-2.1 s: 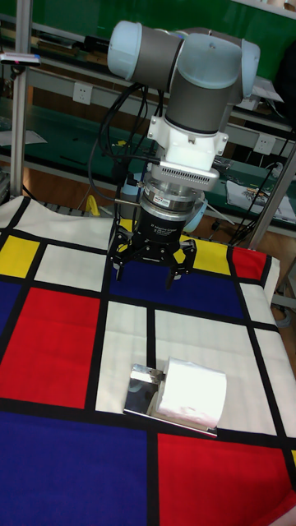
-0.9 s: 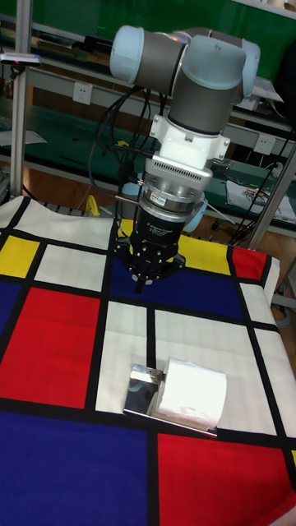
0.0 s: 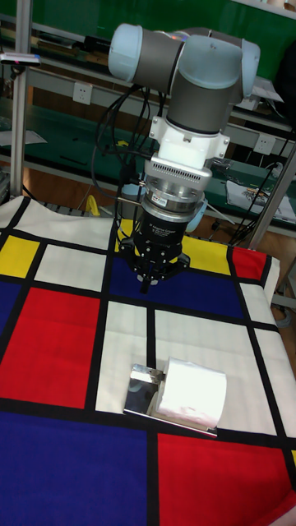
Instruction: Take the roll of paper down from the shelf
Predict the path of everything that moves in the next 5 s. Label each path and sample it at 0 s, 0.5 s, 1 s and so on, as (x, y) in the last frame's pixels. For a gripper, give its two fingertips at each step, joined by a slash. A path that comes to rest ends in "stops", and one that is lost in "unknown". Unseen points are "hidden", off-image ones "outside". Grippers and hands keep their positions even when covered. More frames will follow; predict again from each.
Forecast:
black two-finger gripper: (142, 293)/(146, 294) (142, 293)/(146, 294) (142, 294)/(146, 295) (142, 295)/(146, 296) (143, 296)/(147, 297) (144, 297)/(147, 298) (151, 297)/(155, 298) (150, 296)/(154, 297) (149, 295)/(152, 296) (147, 294)/(151, 295) (148, 298)/(156, 300)

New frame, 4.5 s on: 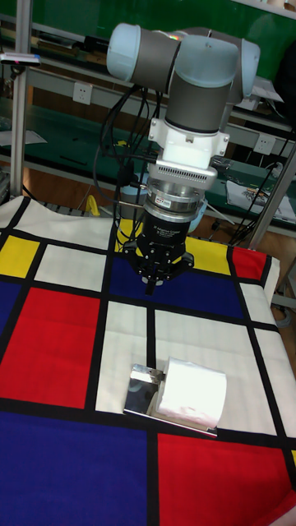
black two-finger gripper: (147, 294)/(151, 295) (148, 298)/(156, 300) (149, 302)/(162, 304) (151, 310)/(170, 312) (151, 317)/(178, 318) (148, 323)/(182, 321) (143, 332)/(175, 325) (144, 335)/(173, 325) (146, 339)/(173, 324) (157, 347)/(181, 329) (169, 355)/(187, 334)

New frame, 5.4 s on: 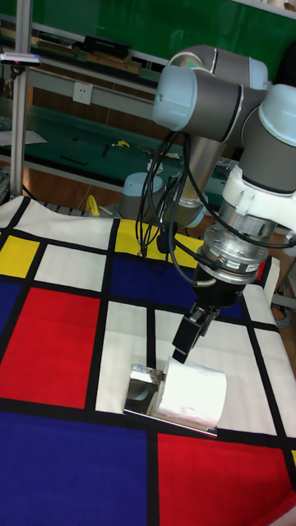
black two-finger gripper: (179, 362)/(192, 338) (186, 369)/(196, 344) (193, 378)/(200, 350) (194, 376)/(201, 349) (193, 376)/(199, 350) (192, 382)/(198, 355) (187, 381)/(192, 350) (188, 383)/(193, 351) (191, 387)/(196, 353) (193, 391)/(198, 357) (193, 391)/(197, 358)

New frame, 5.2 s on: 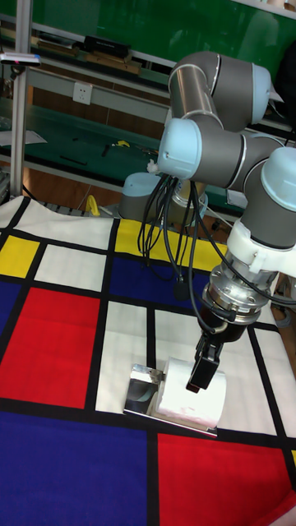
black two-finger gripper: (192, 391)/(197, 357) (196, 395)/(200, 361) (199, 399)/(204, 364) (199, 399)/(204, 364) (199, 399)/(204, 365) (198, 399)/(203, 365) (192, 400)/(198, 366) (191, 402)/(197, 368) (194, 404)/(198, 369) (193, 405)/(198, 371) (195, 404)/(199, 375)

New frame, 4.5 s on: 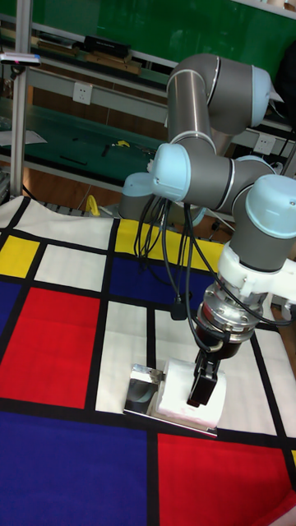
white paper roll: (192, 392) (193, 394) (192, 395) (192, 394) (193, 394) (193, 394) (190, 394) (187, 393) (183, 391) (177, 387) (171, 383)
black two-finger gripper: (193, 405)/(198, 371) (195, 404)/(199, 375) (194, 402)/(198, 377) (194, 401)/(199, 376) (195, 402)/(200, 377) (195, 402)/(199, 377) (192, 401)/(197, 376) (190, 401)/(194, 376) (185, 398)/(190, 373) (179, 394)/(184, 370) (172, 390)/(178, 366)

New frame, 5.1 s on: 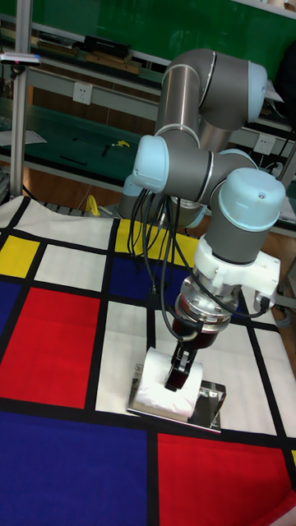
white paper roll: (170, 383) (159, 380) (149, 377) (142, 373) (136, 370) (131, 369) (116, 365) (107, 364) (101, 364) (95, 365) (94, 366)
black two-finger gripper: (171, 390)/(177, 365) (160, 386)/(167, 362) (150, 382)/(156, 358) (142, 378)/(150, 355) (137, 375)/(144, 352) (131, 374)/(139, 351) (117, 371)/(125, 348) (107, 371)/(116, 347) (101, 371)/(110, 347) (95, 372)/(105, 346) (99, 372)/(109, 343)

